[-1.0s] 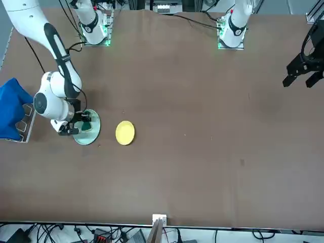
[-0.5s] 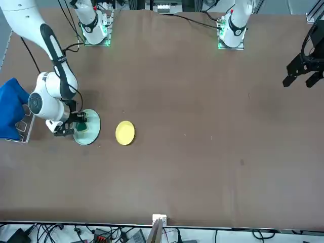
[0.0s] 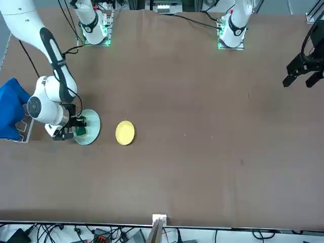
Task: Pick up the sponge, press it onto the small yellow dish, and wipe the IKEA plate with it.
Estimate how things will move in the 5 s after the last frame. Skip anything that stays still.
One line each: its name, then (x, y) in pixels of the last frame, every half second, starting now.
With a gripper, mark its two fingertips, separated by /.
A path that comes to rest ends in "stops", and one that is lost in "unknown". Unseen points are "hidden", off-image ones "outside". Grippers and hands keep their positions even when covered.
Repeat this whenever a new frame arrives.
green and yellow sponge: (81, 127) (84, 128) (88, 128) (85, 120) (101, 112) (117, 105) (125, 100) (130, 97) stops
left gripper: (86, 125)/(85, 119) (89, 127)/(88, 121) (92, 127)/(91, 120) (90, 119)/(89, 113) (105, 111)/(106, 105) (121, 103)/(122, 97) (129, 99)/(131, 92) (134, 96)/(136, 90) (134, 96)/(136, 90) (134, 96)/(136, 89) (130, 101)/(130, 94)

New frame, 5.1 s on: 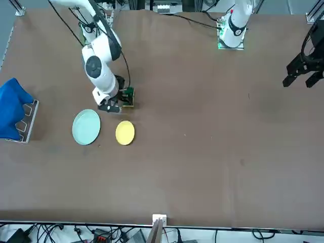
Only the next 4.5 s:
left gripper: (129, 102)/(128, 95) (107, 109)/(106, 102) (86, 117)/(85, 110) (51, 119)/(49, 111) (35, 113)/(33, 105) (27, 105)/(24, 96) (24, 94)/(25, 90) (26, 92)/(27, 87) (30, 93)/(32, 88) (32, 93)/(33, 89)

